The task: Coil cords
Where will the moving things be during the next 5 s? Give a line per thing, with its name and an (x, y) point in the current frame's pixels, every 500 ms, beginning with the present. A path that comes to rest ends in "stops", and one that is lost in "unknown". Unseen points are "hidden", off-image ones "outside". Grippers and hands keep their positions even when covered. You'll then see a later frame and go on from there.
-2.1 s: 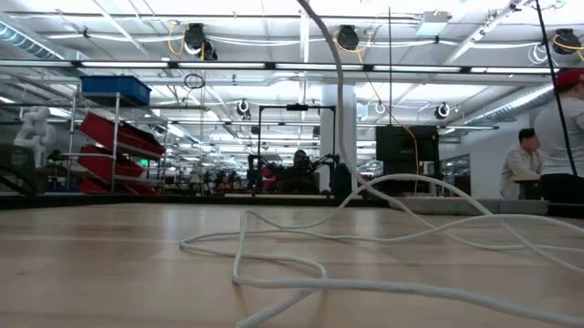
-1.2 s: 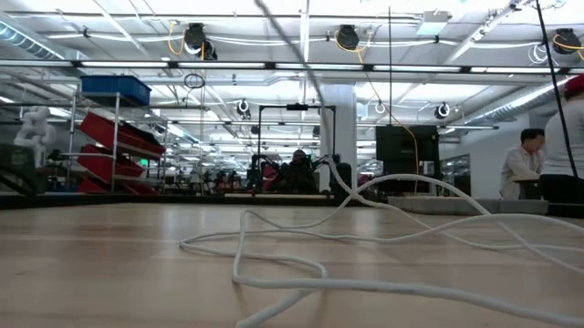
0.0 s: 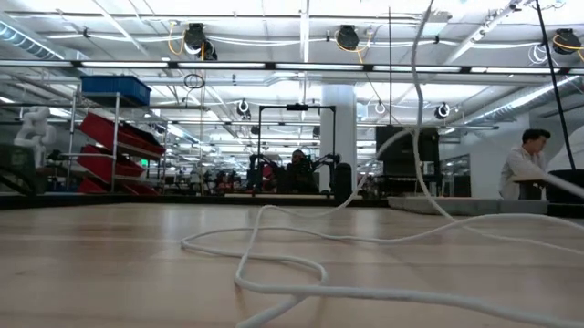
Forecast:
white cord: (391, 228) (388, 219) (385, 221) (388, 224) (390, 223) (391, 222) (383, 222) (347, 226) (349, 226) stops

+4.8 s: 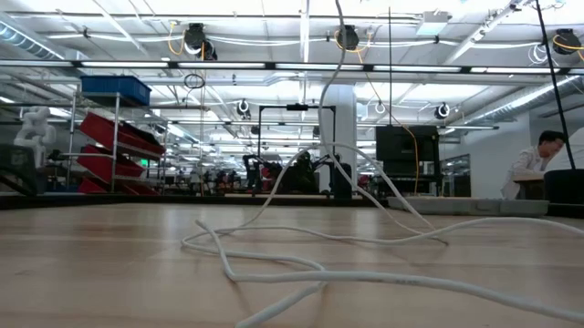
white cord: (352, 226) (352, 224) (358, 215) (359, 200) (365, 204) (368, 204) (369, 205) (369, 206) (368, 206) (371, 207) (377, 213)

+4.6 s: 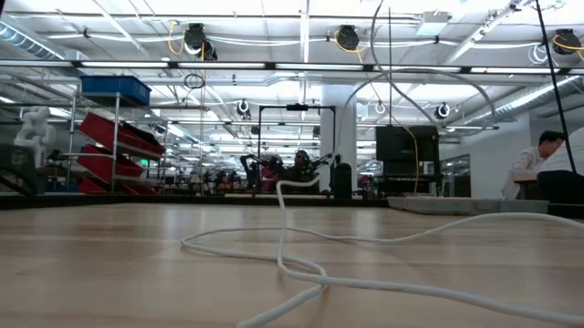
white cord: (372, 208) (378, 214) (383, 220) (383, 220) (381, 219) (385, 215) (380, 208) (359, 215) stops

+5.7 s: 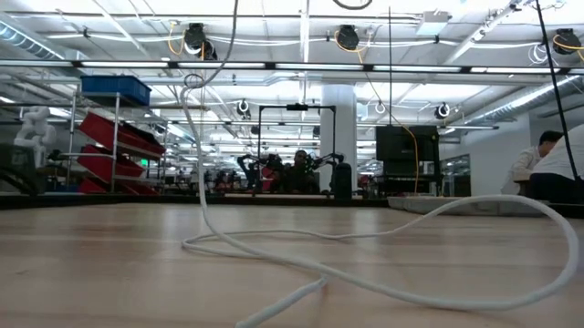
white cord: (360, 210) (375, 205) (391, 200) (391, 199) (391, 200) stops

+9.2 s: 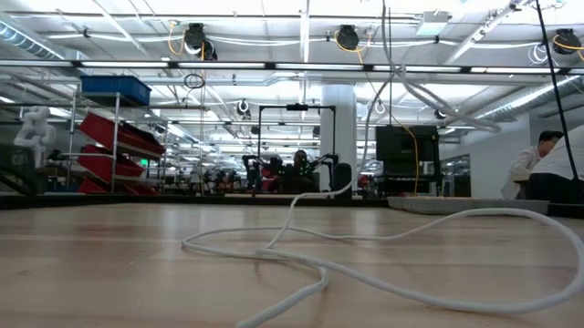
white cord: (396, 215) (396, 214) (396, 214) (396, 213) (395, 211) (394, 204) (392, 200) (391, 207) (390, 214) stops

